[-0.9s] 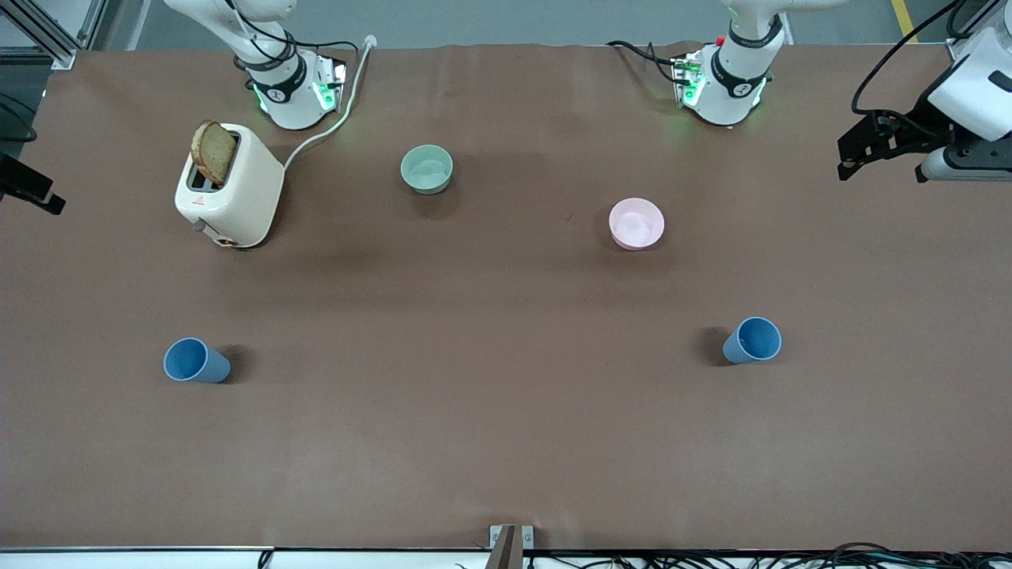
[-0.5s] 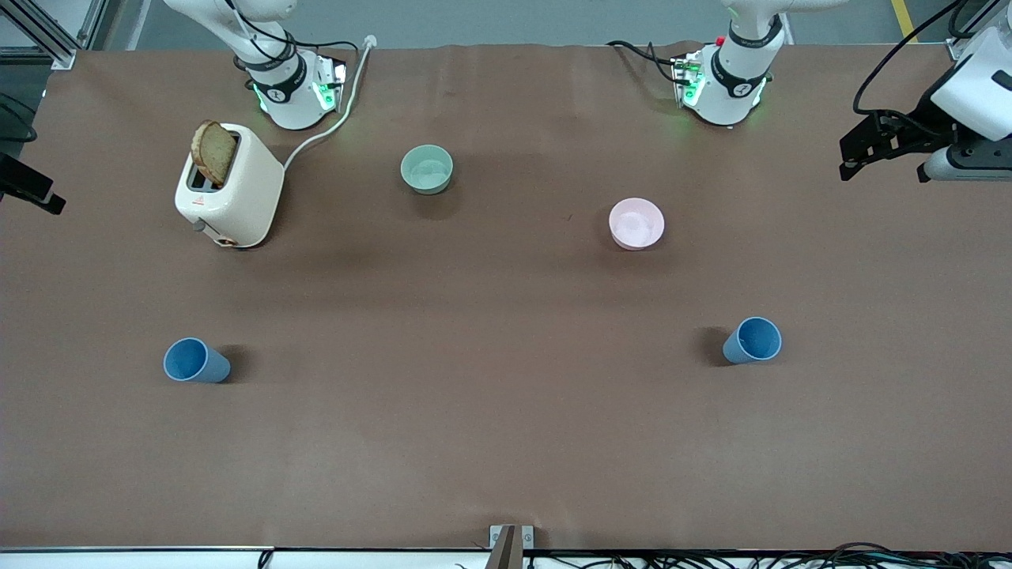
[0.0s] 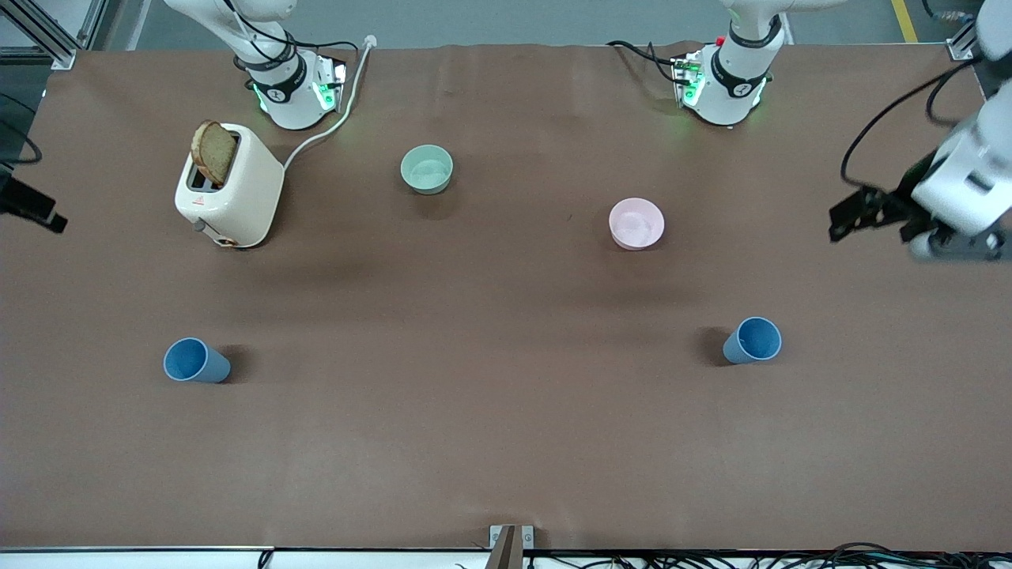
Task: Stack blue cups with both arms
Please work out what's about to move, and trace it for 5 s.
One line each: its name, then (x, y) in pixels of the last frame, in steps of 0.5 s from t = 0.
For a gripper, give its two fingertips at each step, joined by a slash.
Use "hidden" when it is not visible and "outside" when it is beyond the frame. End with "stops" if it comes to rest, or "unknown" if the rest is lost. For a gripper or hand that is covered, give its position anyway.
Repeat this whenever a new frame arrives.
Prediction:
blue cup: (196, 360) (196, 360) (196, 360) (196, 360) (196, 360) (177, 362) (160, 351) (283, 310) (420, 271) (512, 264) (530, 274)
blue cup: (753, 340) (753, 340) (753, 340) (729, 335) (693, 328) (594, 301) (534, 299) stops
robot's left gripper: (833, 238)/(898, 238) (774, 329)/(824, 328) (763, 340)/(795, 339) (768, 341)/(773, 340) (726, 331)/(728, 331) (609, 295)/(611, 295) (549, 290)/(551, 290) (538, 301)/(549, 297) (584, 327)/(629, 309) (765, 289)/(827, 273) (835, 237)/(907, 226)
robot's right gripper: outside/(62, 229) (79, 335)/(129, 341) (136, 355)/(181, 359) (146, 360)/(188, 363) (167, 365)/(183, 366) (158, 362)/(160, 362) (134, 350)/(136, 350) (243, 321)/(245, 322) (406, 261)/(408, 261) (490, 267)/(492, 267) (508, 274)/(510, 275)

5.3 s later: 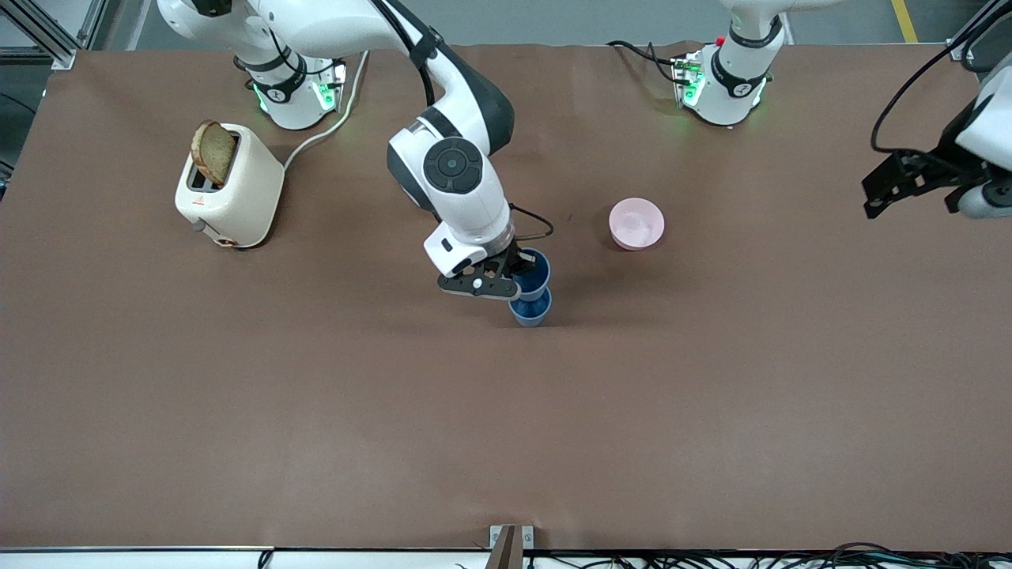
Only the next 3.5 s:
blue cup: (530, 275) (530, 280) (530, 287) (530, 299) stops
robot's left gripper: (871, 212)/(945, 206) (862, 186)/(936, 184) (847, 184)/(918, 185) stops
robot's right gripper: (506, 276)/(509, 276) (505, 280)/(507, 280) (505, 281)/(511, 282) (470, 282)/(511, 288) (245, 239)/(299, 261) (42, 226)/(96, 247) (27, 208)/(89, 217) (7, 199)/(74, 205)

